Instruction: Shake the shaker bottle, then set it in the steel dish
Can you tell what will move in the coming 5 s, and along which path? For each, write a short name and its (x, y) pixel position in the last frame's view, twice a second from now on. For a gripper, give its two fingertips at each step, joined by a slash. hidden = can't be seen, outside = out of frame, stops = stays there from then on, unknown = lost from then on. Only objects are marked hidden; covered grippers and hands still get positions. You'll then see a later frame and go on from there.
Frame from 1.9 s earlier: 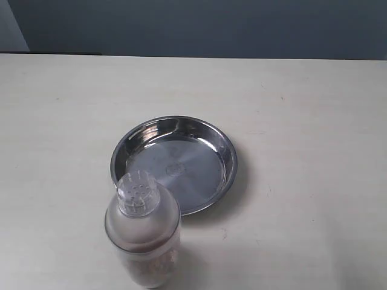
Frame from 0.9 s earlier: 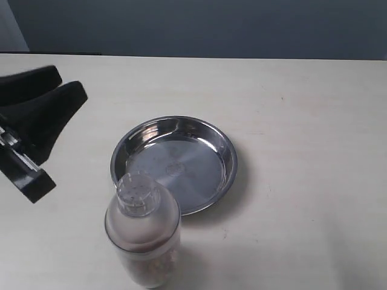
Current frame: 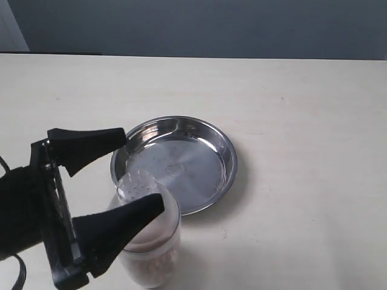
clear plastic shaker bottle: (145, 233) (145, 233) (144, 231) (146, 225) (149, 219) (142, 185) (152, 63) (156, 40) (158, 70) (166, 61) (163, 90)
robot's left gripper: (125, 133)/(159, 199) (141, 167)/(172, 230) (146, 192)/(176, 253) (158, 192)/(188, 249) (159, 196)/(186, 243) (154, 170)/(183, 216) (164, 29)/(213, 63) (154, 34)/(205, 56) (155, 90)/(199, 111) (159, 37)/(209, 53) (163, 77)/(208, 93)

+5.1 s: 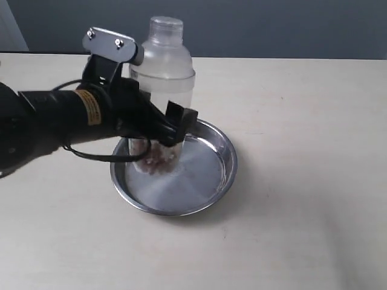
clear plastic shaker bottle: (161, 98) (167, 103) (134, 85) (144, 46) (169, 24) (185, 95) (181, 65) (183, 53) (183, 89) (181, 96) (176, 92)
robot's left gripper: (156, 90)/(200, 106) (148, 88)/(191, 101) (144, 95)/(187, 103) (152, 83)/(194, 99) (169, 66)/(213, 81) (178, 79)/(221, 96) (185, 34)/(233, 54) (187, 67)/(231, 91) (178, 104)/(219, 126) (181, 57)/(227, 79) (179, 62)/(224, 85)

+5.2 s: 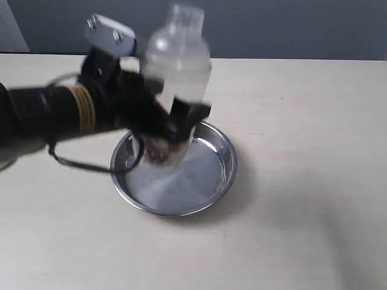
clear plastic shaker bottle: (173, 88) (165, 77) (161, 79) (158, 98) (148, 93) (151, 81) (155, 69) (162, 50) (177, 30) (188, 55) (188, 88)
robot's left gripper: (172, 73)/(216, 97) (169, 84)/(212, 106) (166, 21)/(217, 42) (163, 84)/(207, 105) (133, 91)/(175, 103) (169, 94)/(211, 112) outside outside (178, 100)/(219, 118) (185, 90)/(226, 114) (189, 4)/(240, 26)

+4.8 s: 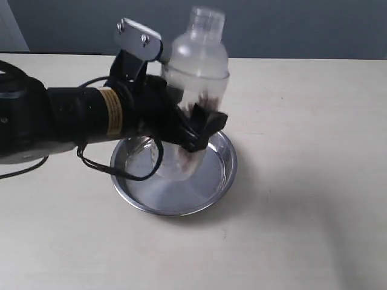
clear plastic shaker bottle: (192, 95) (184, 77) (164, 9) (171, 112) (170, 12) (163, 50) (160, 69) (161, 76) (161, 35) (169, 105) (165, 90)
robot's left gripper: (191, 86)/(232, 109) (181, 86)/(223, 107) outside (170, 98)/(212, 121) outside/(231, 20) (171, 58)/(217, 78) (164, 103)/(206, 122) (160, 61)/(205, 79) (164, 24)/(214, 40) (164, 104)/(205, 121) (164, 102)/(204, 121)

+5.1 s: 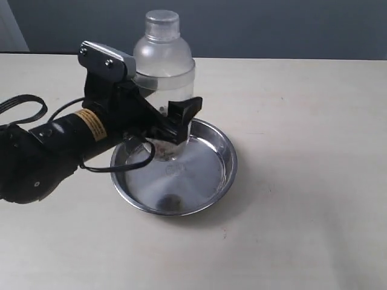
clear plastic shaker bottle: (164, 86) (161, 108) (171, 116) (180, 125) (182, 129) (183, 132) (176, 136) stops
robot's left gripper: (159, 78)/(201, 96) (158, 99)/(196, 112) (169, 116)/(204, 130) (180, 118)/(214, 136) (177, 103)/(218, 126) (177, 83)/(220, 107) (164, 43)/(215, 72) outside outside outside outside

